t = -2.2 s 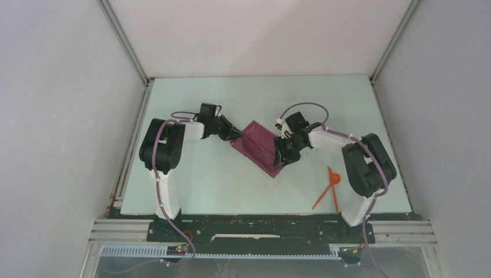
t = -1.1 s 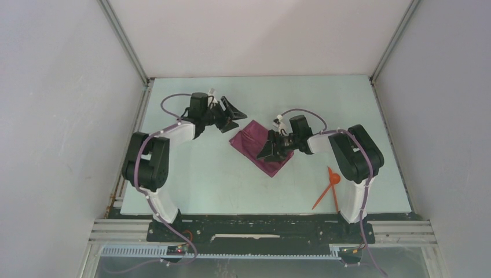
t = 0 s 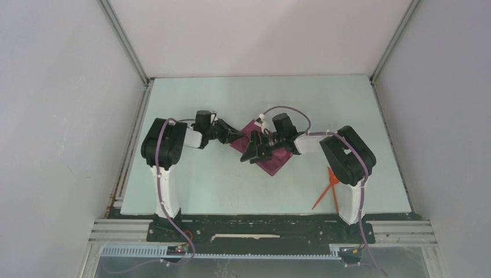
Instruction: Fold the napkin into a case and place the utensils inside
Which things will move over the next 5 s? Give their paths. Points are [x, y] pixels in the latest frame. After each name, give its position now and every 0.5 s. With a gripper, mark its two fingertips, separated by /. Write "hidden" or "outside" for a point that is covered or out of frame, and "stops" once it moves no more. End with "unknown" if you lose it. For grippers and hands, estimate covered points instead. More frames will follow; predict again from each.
maroon cloth napkin: [262, 147] [261, 146] [261, 146] [262, 147] [263, 147] [261, 152] [257, 157] [256, 156] stops
robot's left gripper: [243, 134]/[243, 134] [243, 134]/[243, 133] [241, 130]/[246, 122] [250, 134]/[255, 128] [250, 141]/[256, 136] [245, 153]/[255, 150] [278, 164]/[293, 170] [274, 170]/[284, 175] [277, 172]/[280, 173] [269, 169]/[269, 169] [265, 167]/[265, 167]
robot's right gripper: [242, 159]/[250, 161] [258, 172]/[266, 175] [264, 159]/[272, 163] [268, 148]/[278, 153] [282, 144]/[293, 147] [277, 164]/[283, 167] [309, 151]/[321, 161] [313, 152]/[326, 163] [310, 152]/[322, 162] [292, 147]/[301, 159] [266, 141]/[272, 151]

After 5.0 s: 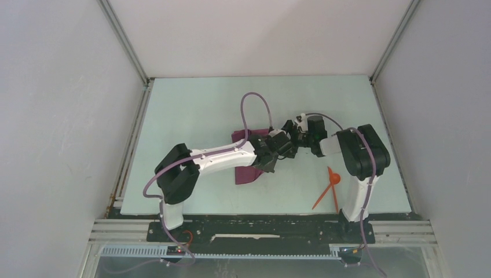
robot's left gripper: [265, 167]/[265, 167] [265, 164]/[265, 164] [261, 166]/[261, 166] [262, 166]/[262, 166] [254, 163]/[265, 165] [228, 161]/[235, 155] [239, 157]/[241, 154] [242, 157]/[243, 155] [241, 158]/[242, 156] [229, 157]/[231, 155] [223, 155]/[225, 153]
robot's right gripper: [267, 141]/[274, 152] [262, 139]/[268, 150] [263, 139]/[266, 146] [263, 139]/[265, 143] [264, 143]/[264, 143] [261, 142]/[261, 142] [249, 136]/[249, 136] [244, 147]/[244, 147] [239, 146]/[239, 146] [237, 146]/[237, 146] [235, 145]/[238, 145]

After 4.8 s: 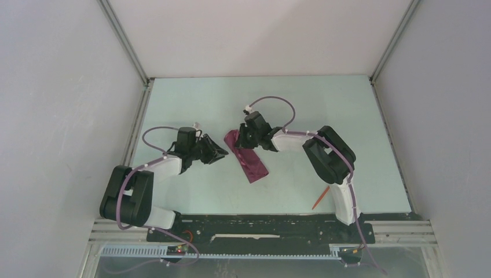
robot's left gripper: [224, 155]/[227, 152] [220, 152]/[222, 150] [216, 154]/[218, 152] [213, 151]/[221, 144] [224, 148]/[230, 142] [226, 139]/[237, 132] [229, 137]/[235, 134] [235, 133]/[235, 133] [240, 129]/[240, 129] stops
robot's right gripper: [236, 146]/[237, 146] [235, 143]/[238, 141] [222, 150]/[232, 139] [225, 122]/[238, 118] [236, 132]/[244, 133] [243, 152]/[251, 153] [242, 165]/[247, 164] [248, 175]/[253, 174] [248, 159]/[258, 156] [245, 168]/[255, 160] [248, 170]/[257, 162]

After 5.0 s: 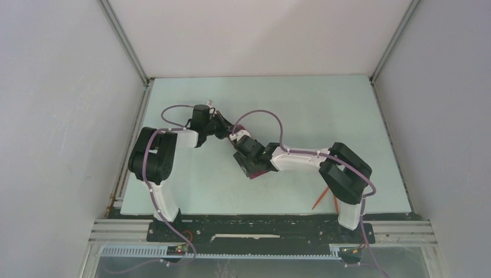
robot's left gripper: [239, 129]/[239, 129] [239, 129]/[239, 129] [239, 130]/[239, 130] [237, 130]/[239, 128] [218, 143]/[225, 135] [247, 168]/[248, 167] [248, 169]/[248, 169] [230, 156]/[234, 153] [220, 152]/[224, 149] [220, 156]/[225, 150] [227, 133]/[229, 131]
robot's right gripper: [247, 169]/[258, 162] [250, 164]/[256, 160] [252, 166]/[257, 162] [254, 163]/[254, 163] [255, 161]/[255, 161] [252, 163]/[252, 163] [250, 167]/[250, 167] [245, 168]/[251, 167] [235, 138]/[246, 136] [234, 132]/[241, 131] [237, 135]/[242, 134]

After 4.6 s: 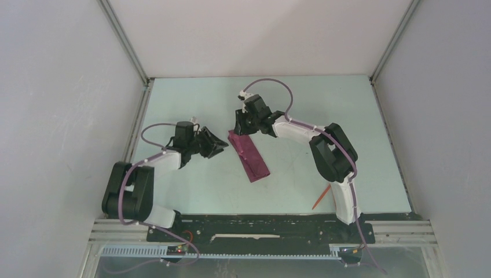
robot's left gripper: [223, 148]/[227, 144] [227, 135]/[229, 133] [229, 136]/[229, 135] [229, 138]/[229, 138] stops
robot's right gripper: [235, 132]/[240, 131] [237, 135]/[242, 134] [235, 136]/[240, 135] [234, 137]/[238, 135] [235, 134]/[235, 134] [234, 134]/[237, 133] [230, 131]/[238, 127] [238, 135]/[241, 133] [238, 135]/[238, 135] [235, 134]/[235, 134] [231, 137]/[231, 137]

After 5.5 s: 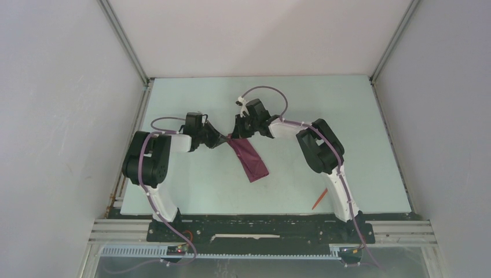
robot's left gripper: [228, 139]/[228, 139] [224, 137]/[224, 137] [216, 133]/[216, 133] [215, 145]/[215, 145] [217, 144]/[217, 144] [218, 143]/[218, 143] [218, 143]/[218, 143] [218, 144]/[218, 144] [226, 141]/[227, 139] [233, 142]/[236, 140] [235, 143]/[238, 142]
robot's right gripper: [231, 138]/[231, 138] [228, 139]/[232, 138] [223, 140]/[231, 138] [226, 144]/[235, 139] [228, 138]/[237, 133] [228, 142]/[237, 137] [227, 141]/[233, 137] [231, 137]/[231, 137] [236, 134]/[236, 134] [240, 133]/[240, 133] [241, 134]/[241, 134]

